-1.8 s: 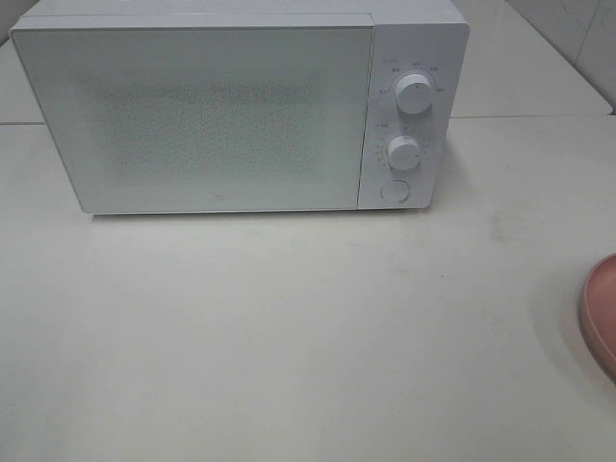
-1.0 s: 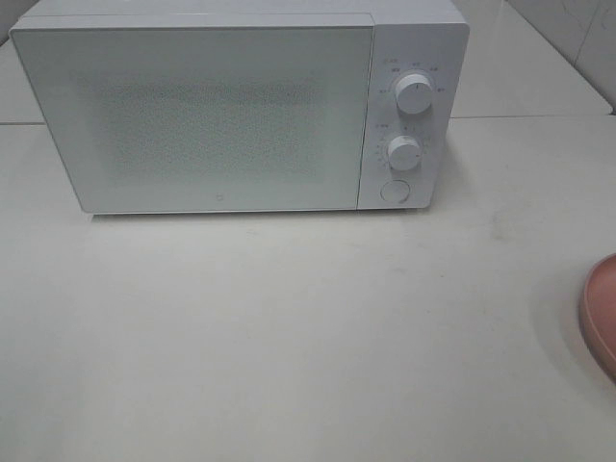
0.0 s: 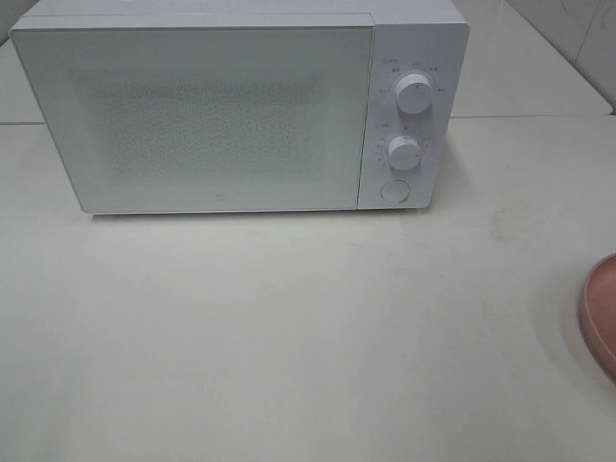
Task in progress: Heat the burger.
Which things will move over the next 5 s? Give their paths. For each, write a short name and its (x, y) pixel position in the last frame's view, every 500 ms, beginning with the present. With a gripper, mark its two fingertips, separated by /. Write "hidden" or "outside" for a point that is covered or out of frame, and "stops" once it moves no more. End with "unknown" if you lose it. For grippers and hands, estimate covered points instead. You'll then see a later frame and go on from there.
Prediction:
black robot gripper: outside outside outside outside outside (589, 140)/(595, 140) (552, 164)/(558, 164) (497, 197)/(503, 197) (451, 214)/(457, 214) (432, 215)/(438, 215) (432, 214)/(438, 216)

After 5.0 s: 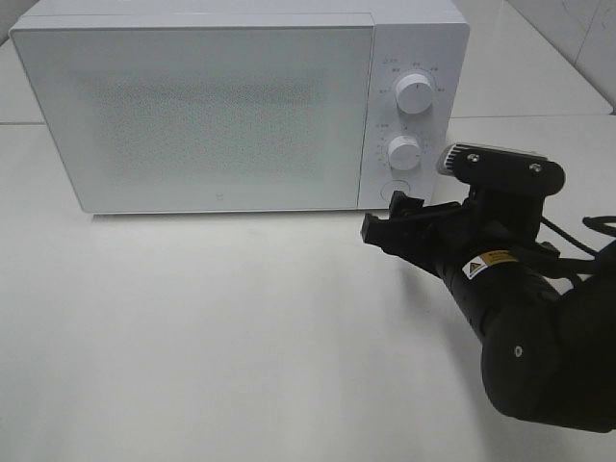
white microwave door: (202, 117) (202, 117) (202, 117) (202, 117) (202, 117) (202, 117) (202, 117) (202, 117) (202, 117) (202, 117) (177, 173)
black robot gripper: (432, 214)/(438, 216) (434, 212)/(437, 217) (434, 212)/(435, 218) (431, 206)/(431, 212) (420, 200)/(420, 206) (416, 189)/(416, 195) (404, 189)/(404, 195) (399, 189)/(399, 195) (397, 189)/(397, 194) stops

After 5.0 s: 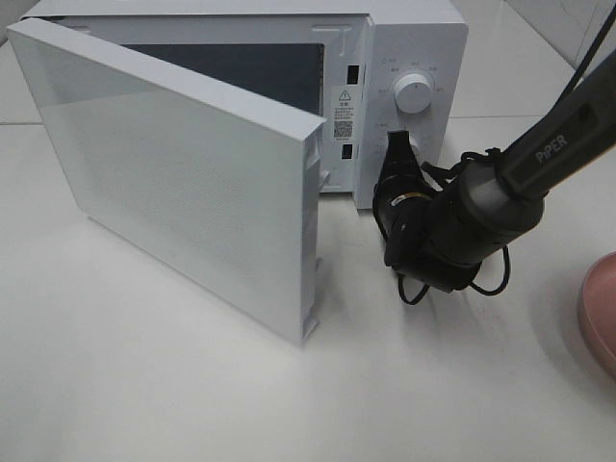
white microwave door: (177, 173) (133, 210) (131, 211) stops
black robot gripper: (393, 186)/(393, 192) (393, 186)/(393, 192) (400, 192)/(400, 198) (408, 199)/(408, 204) (416, 205)/(416, 211) (407, 237)/(409, 241) (419, 272)/(422, 275) (436, 307)/(441, 310) (466, 342)/(517, 322) (503, 347)/(568, 317) (542, 332)/(592, 305)

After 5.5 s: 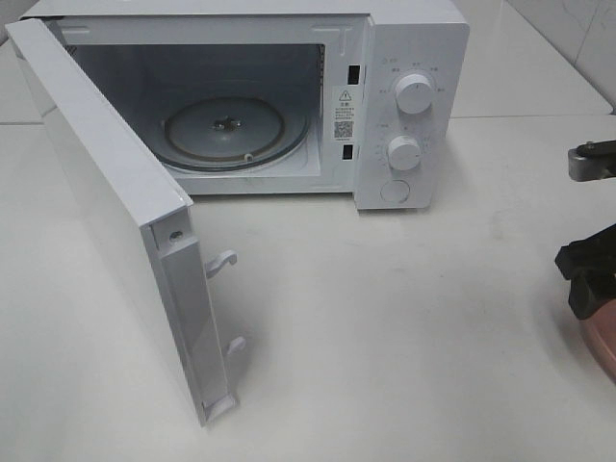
pink plate: (604, 314) (604, 314) (604, 314) (607, 315) (609, 316) (613, 314) (614, 314) hidden hidden hidden (597, 277)
black robot gripper: (580, 317)/(614, 294) (563, 333)/(614, 310) (557, 351)/(614, 326) (572, 352)/(608, 335) (588, 348)/(600, 340) (607, 352)/(613, 343) (609, 359)/(614, 350) (614, 353)/(614, 344) (614, 347)/(614, 338) (614, 340)/(614, 330) (605, 332)/(606, 321)

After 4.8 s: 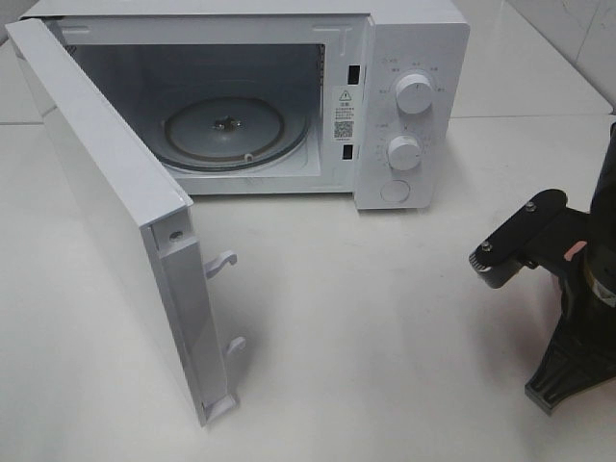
pink plate: (606, 281) (583, 271) (558, 269) (512, 256) (467, 248) (423, 245) (385, 239) (365, 233) (351, 228) (336, 240) (323, 244)
burger: hidden hidden (589, 231) (541, 216) (490, 205) (438, 197) (390, 187) (367, 179) (349, 171) (329, 183) (314, 188)
black robot gripper: (614, 336)/(614, 325) (589, 325)/(592, 315) (563, 324)/(566, 313) (533, 311)/(535, 299) (500, 301)/(502, 289) (467, 294)/(469, 282) (440, 278)/(442, 266) (429, 266)/(432, 255) (422, 256)/(426, 245) (418, 262)/(421, 252) (408, 265)/(412, 254)

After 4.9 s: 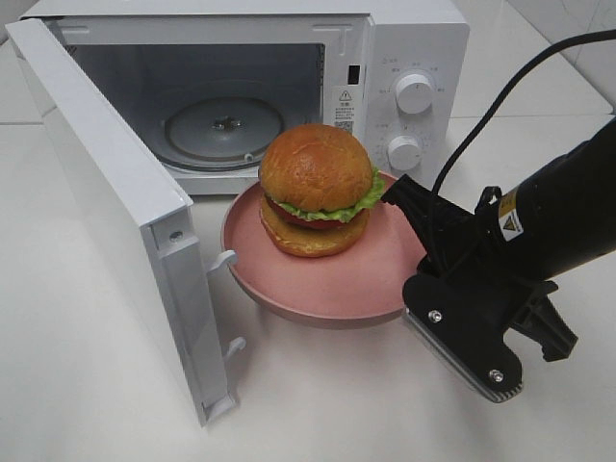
pink plate: (327, 247) (307, 232) (281, 210) (258, 188) (240, 171) (230, 154) (228, 132) (224, 126) stops
burger: (318, 190) (297, 180) (275, 160) (254, 141) (238, 127) (229, 112) (229, 90) (225, 85) (223, 83) (222, 88) (223, 89)
black robot gripper: (413, 269)/(417, 258) (387, 251)/(391, 241) (354, 225)/(358, 214) (324, 202)/(328, 192) (299, 183)/(302, 174) (280, 168)/(283, 159) (266, 149)/(269, 141) (255, 144)/(258, 135) (248, 142)/(250, 130) (251, 156)/(253, 127) (266, 167)/(269, 128)

